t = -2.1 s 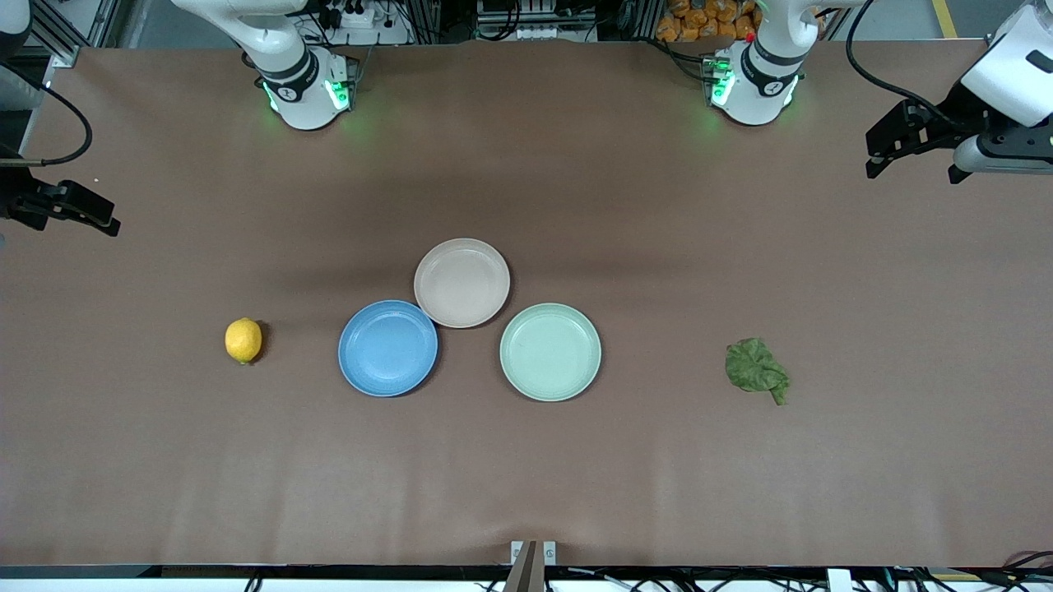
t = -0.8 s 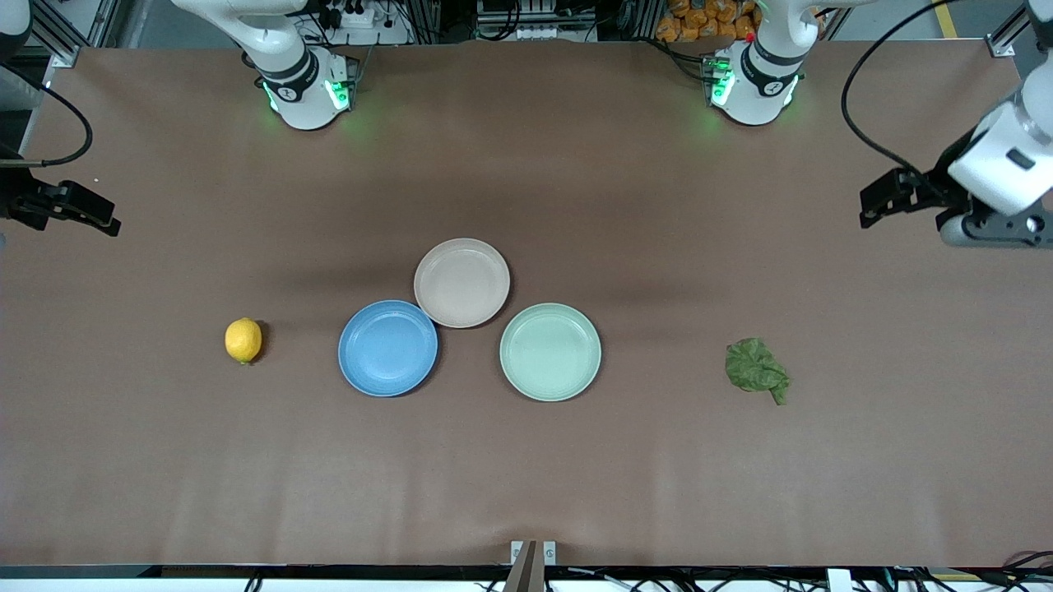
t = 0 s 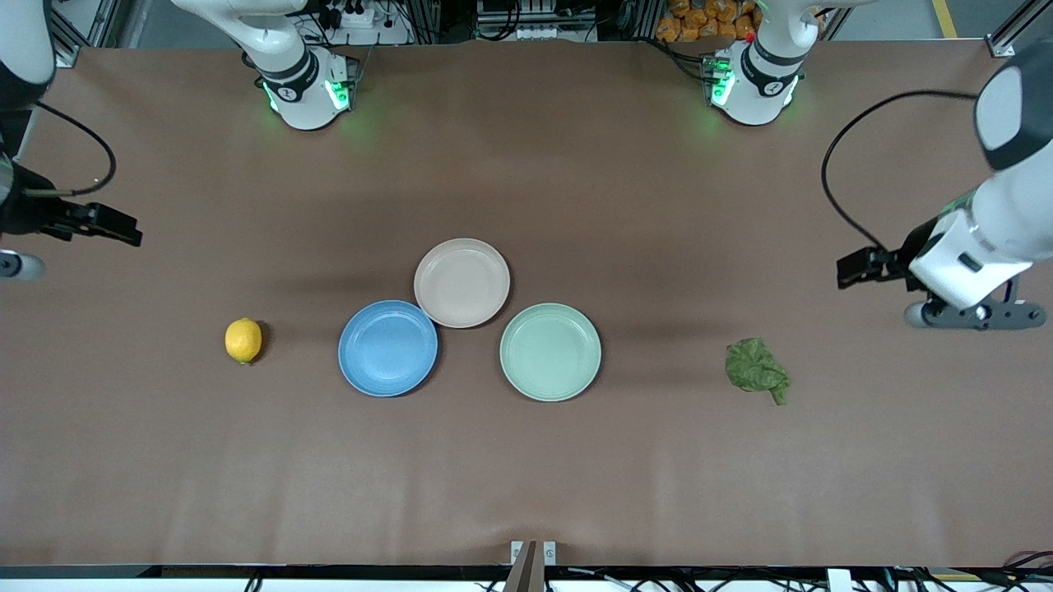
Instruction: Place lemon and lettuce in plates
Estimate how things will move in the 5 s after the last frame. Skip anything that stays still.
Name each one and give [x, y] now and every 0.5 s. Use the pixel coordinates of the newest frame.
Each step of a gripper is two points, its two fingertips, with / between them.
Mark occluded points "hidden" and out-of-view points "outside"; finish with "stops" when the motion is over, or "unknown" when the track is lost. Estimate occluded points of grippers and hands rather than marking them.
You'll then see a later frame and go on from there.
robot's left gripper: [842, 284]/[905, 285] [836, 322]/[893, 321] [821, 348]/[874, 345] [802, 360]/[851, 353] [782, 365]/[827, 357] [761, 374]/[804, 363] [744, 381]/[785, 367] [741, 379]/[781, 366] [741, 378]/[770, 369] [758, 378]/[759, 378] [755, 379]/[757, 378]
robot's right gripper: [75, 235]/[138, 240] [85, 242]/[146, 247] [105, 262]/[162, 266] [126, 279]/[179, 284] [160, 302]/[208, 307] [179, 319]/[226, 321] [192, 334]/[236, 334] [203, 340]/[246, 340] [210, 339]/[253, 339] [215, 341]/[257, 341] [219, 343]/[261, 343]

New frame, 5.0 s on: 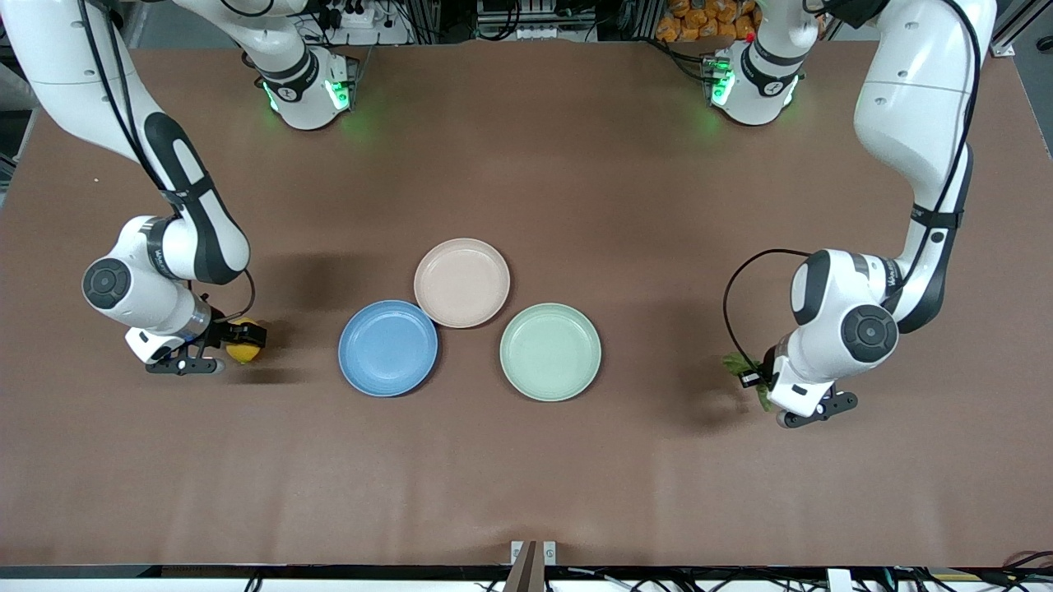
yellow lemon: [244, 340] [244, 341] [245, 342] [245, 343] [252, 342] [275, 345] [306, 345] [338, 344] [358, 344] [377, 344] [383, 344]
green lettuce leaf: [754, 377] [698, 358] [642, 340] [592, 321] [563, 305] [523, 284] [493, 282] [466, 284] [459, 288] stops
robot's left gripper: [754, 379]/[756, 378] [719, 370]/[721, 369] [661, 351]/[663, 351] [598, 323]/[599, 322] [572, 306]/[574, 305] [533, 287]/[535, 286] [483, 274]/[484, 274] [450, 267]/[462, 263] [446, 282]/[485, 267] [493, 304]/[533, 287] [580, 341]/[621, 320]
robot's right gripper: [219, 343]/[261, 343] [229, 345]/[256, 344] [230, 345]/[256, 345] [234, 346]/[261, 345] [240, 347]/[267, 346] [264, 349]/[291, 349] [305, 350]/[332, 351] [327, 346]/[354, 348] [349, 346]/[375, 350] [367, 346]/[393, 350] [374, 344]/[402, 348]

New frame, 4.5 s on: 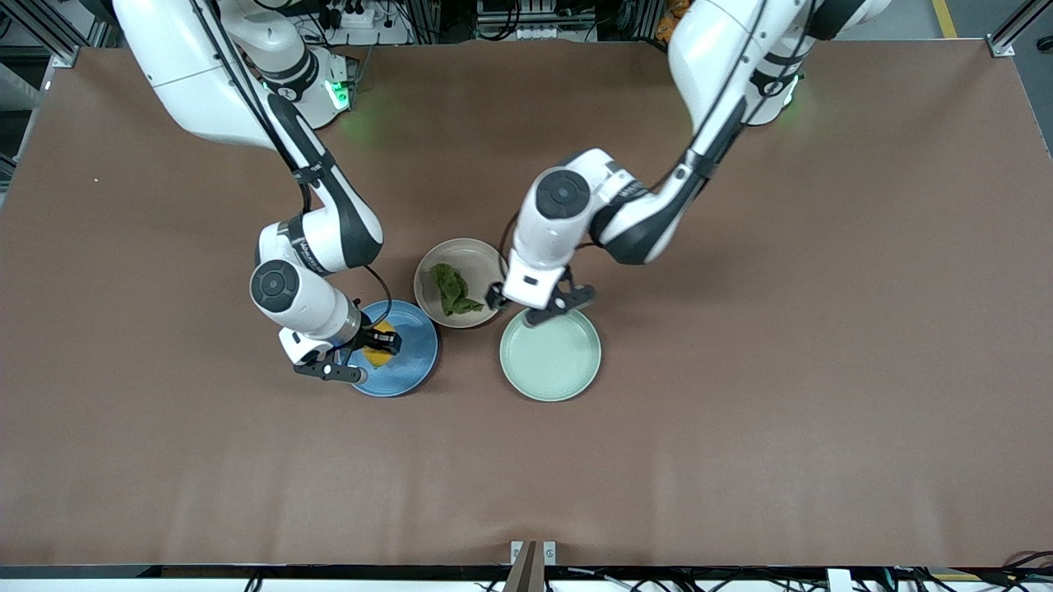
robot's left gripper: [499, 306]/[539, 289] [588, 345]/[629, 324] [661, 369]/[700, 343] [722, 363]/[766, 341] [784, 330]/[829, 309] [764, 262]/[809, 242] [767, 247]/[814, 229] [812, 272]/[868, 261] [848, 257]/[912, 251] [857, 218]/[928, 219] [857, 212]/[929, 213]
robot's right gripper: [367, 346]/[394, 349] [373, 344]/[402, 348] [363, 345]/[404, 350] [352, 346]/[394, 352] [309, 352]/[353, 359] [269, 359]/[317, 365] [210, 359]/[262, 361] [170, 335]/[223, 337] [120, 309]/[178, 310] [108, 294]/[168, 295] [121, 265]/[179, 267]

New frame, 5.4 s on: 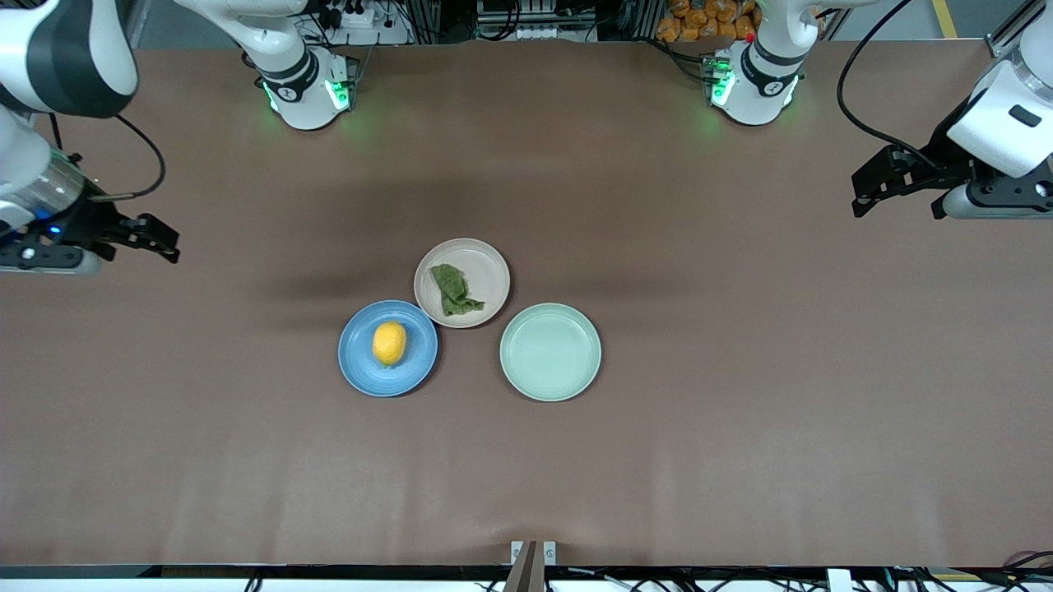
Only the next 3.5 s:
robot's right gripper: [114, 256]/[173, 258] [44, 252]/[114, 255] [25, 217]/[98, 219] [24, 208]/[97, 210] [13, 212]/[86, 215] [14, 220]/[87, 223] [24, 224]/[96, 226] [28, 224]/[100, 226]

